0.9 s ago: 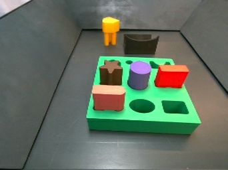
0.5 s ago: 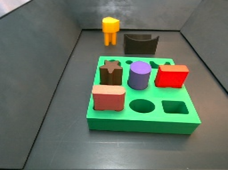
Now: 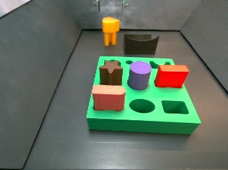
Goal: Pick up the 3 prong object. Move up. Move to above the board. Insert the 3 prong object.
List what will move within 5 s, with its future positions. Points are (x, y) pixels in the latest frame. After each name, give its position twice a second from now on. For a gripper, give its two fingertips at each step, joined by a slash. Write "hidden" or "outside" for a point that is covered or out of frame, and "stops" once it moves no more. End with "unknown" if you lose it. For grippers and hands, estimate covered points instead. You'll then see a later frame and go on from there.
orange three-prong peg: (110, 30) (110, 30) (110, 30) (109, 30) (110, 28) (111, 28) (111, 19) (112, 5) (114, 0) hidden hidden
gripper: (122, 14)/(101, 12) (121, 19)/(100, 18) (120, 25)/(100, 24) (117, 29)/(105, 28) (116, 26)/(107, 26) (116, 26)/(107, 26) (117, 17)/(108, 17) (119, 1)/(109, 1) outside outside outside

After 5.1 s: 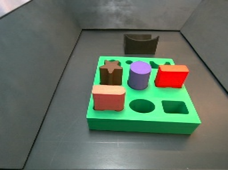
orange three-prong peg: hidden hidden hidden hidden hidden (115, 0) (126, 1) (127, 17) (131, 27) (136, 36) (138, 44)
gripper: outside outside outside outside outside outside outside (137, 14)/(126, 9) (142, 30)/(136, 24) (143, 37)/(140, 31) (140, 45)/(136, 39)

